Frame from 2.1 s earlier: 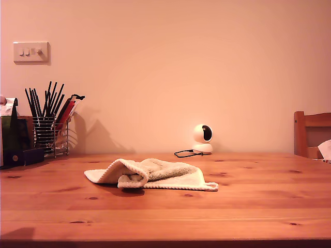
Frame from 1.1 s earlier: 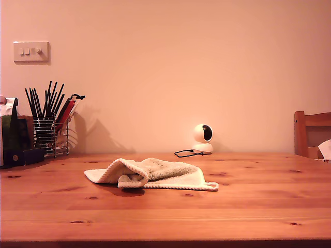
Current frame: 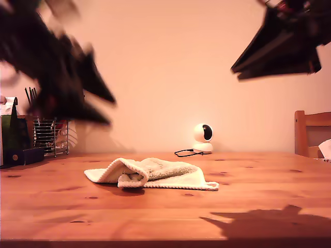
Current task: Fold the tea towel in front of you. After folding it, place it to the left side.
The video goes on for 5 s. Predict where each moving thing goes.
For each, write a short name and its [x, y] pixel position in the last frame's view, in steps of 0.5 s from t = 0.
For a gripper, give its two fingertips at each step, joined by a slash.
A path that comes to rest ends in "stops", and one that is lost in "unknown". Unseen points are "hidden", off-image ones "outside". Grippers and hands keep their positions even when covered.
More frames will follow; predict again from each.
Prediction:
cream tea towel: [151, 175] [151, 175] [151, 175] [151, 175] [151, 176] [155, 161] [160, 149] [171, 148] [177, 150] [183, 146] [189, 142]
robot's left gripper: [113, 99]/[110, 117] [134, 135]/[131, 155] [138, 153]/[131, 171] [141, 152]/[133, 170] [138, 167]/[134, 176] [166, 126]/[166, 127] [177, 86]/[177, 86] [196, 85]/[196, 85] [195, 87]/[195, 87] [165, 98]/[170, 99] [155, 153]/[166, 151]
robot's right gripper: [234, 70]/[238, 75] [232, 78]/[240, 87] [232, 78]/[241, 87] [230, 75]/[239, 84] [230, 75]/[239, 84] [214, 78]/[223, 86] [190, 77]/[204, 86] [191, 84]/[205, 90] [195, 88]/[196, 89] [195, 65]/[196, 65] [197, 68]/[198, 69]

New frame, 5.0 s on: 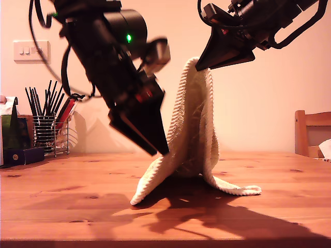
cream tea towel: [189, 142] [185, 141] [182, 141] [184, 123] [182, 111] [169, 112] [159, 123] [153, 140] [143, 172] [154, 156] [152, 175]
robot's left gripper: [155, 153]/[166, 151] [144, 183]/[158, 187] [137, 188]/[138, 188] [115, 142]/[115, 143] [119, 78]/[120, 78] [111, 63]/[111, 63] [102, 82]/[102, 82] [91, 111]/[91, 111] [76, 162]/[77, 162] [77, 154]/[77, 154] [62, 170]/[63, 170]
robot's right gripper: [197, 68]/[198, 69] [198, 69]/[199, 69] [200, 70]/[201, 70] [216, 66]/[217, 66] [214, 48]/[215, 48] [211, 46]/[212, 46] [203, 68]/[204, 68] [201, 99]/[202, 100] [207, 152]/[208, 153] [226, 123]/[227, 123] [246, 159]/[247, 160]

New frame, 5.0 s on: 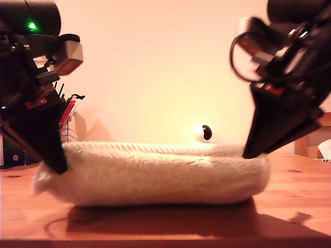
cream tea towel: [152, 175] [159, 185] [176, 185] [179, 185] [179, 190] [180, 196] [180, 196] [180, 196] [180, 197] [177, 202] [159, 210]
robot's left gripper: [62, 170]/[63, 170] [63, 176]/[64, 176] [90, 182]/[90, 182] [111, 154]/[112, 154] [114, 175]/[116, 176] [106, 166]/[113, 169] [123, 175]/[125, 175] [144, 173]/[144, 172] [135, 202]/[135, 202] [129, 188]/[129, 188] [137, 191]/[138, 191]
robot's right gripper: [246, 159]/[247, 160] [264, 162]/[265, 163] [259, 157]/[260, 157] [249, 171]/[251, 171] [255, 176]/[256, 176] [252, 183]/[262, 185] [241, 170]/[255, 173] [228, 154]/[228, 155] [232, 194]/[233, 194] [218, 207]/[219, 207] [159, 217]/[160, 217]

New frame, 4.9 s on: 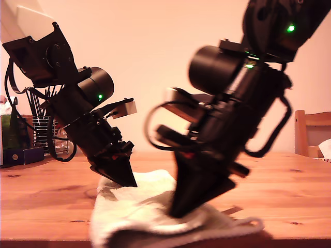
cream tea towel: [159, 210] [160, 211] [161, 213] [162, 213] [163, 214] [162, 213] [161, 212] [158, 211] [167, 213] [157, 208] [160, 213]
robot's left gripper: [137, 192]/[137, 192] [141, 190]/[141, 190] [143, 191]/[143, 191] [149, 193]/[149, 193] [150, 188]/[150, 188] [149, 186]/[150, 186] [150, 186]/[150, 186] [150, 186]/[150, 186] [149, 189]/[149, 189] [150, 197]/[150, 197] [152, 184]/[152, 184]
robot's right gripper: [170, 219]/[171, 219] [157, 213]/[158, 213] [133, 209]/[140, 200] [147, 235]/[149, 210] [142, 238]/[145, 210] [132, 229]/[136, 201] outside/[141, 229] [137, 240]/[137, 235] [147, 243]/[147, 241] [145, 229]/[146, 227] [151, 234]/[151, 232]

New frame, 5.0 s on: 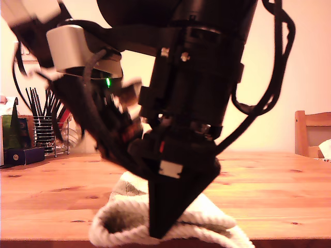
cream tea towel: [160, 213] [174, 217] [189, 207] [182, 168] [181, 183] [174, 179] [170, 185] [168, 192] [166, 195] [165, 194] [163, 194]
robot's left gripper: [152, 184]/[152, 184] [130, 149]/[130, 149] [119, 126]/[119, 126] [124, 126]/[124, 126] [125, 128]/[125, 128] [129, 131]/[129, 131] [128, 132]/[128, 132] [131, 154]/[131, 154] [149, 145]/[149, 145] [159, 152]/[160, 152] [167, 150]/[167, 150]
robot's right gripper: [151, 234]/[151, 232] outside [189, 199]/[189, 198] [172, 124]/[173, 123] [172, 156]/[173, 155] [161, 146]/[161, 146] [156, 173]/[157, 172] [151, 168]/[157, 163] [171, 135]/[173, 135] [196, 34]/[196, 34] outside

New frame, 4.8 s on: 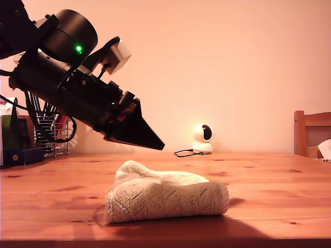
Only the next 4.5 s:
cream tea towel: [165, 194] [160, 195] [155, 195] [59, 183] [36, 180] stops
robot's left gripper: [165, 146]/[165, 146] [172, 154]/[172, 154] [157, 205]/[157, 205] [59, 188]/[59, 188] [38, 172]/[38, 172] [74, 75]/[74, 74] outside [90, 6]/[91, 6] [66, 9]/[66, 9] [65, 9]/[65, 9]
robot's right gripper: outside outside outside outside outside outside outside outside outside [262, 22]/[263, 22]

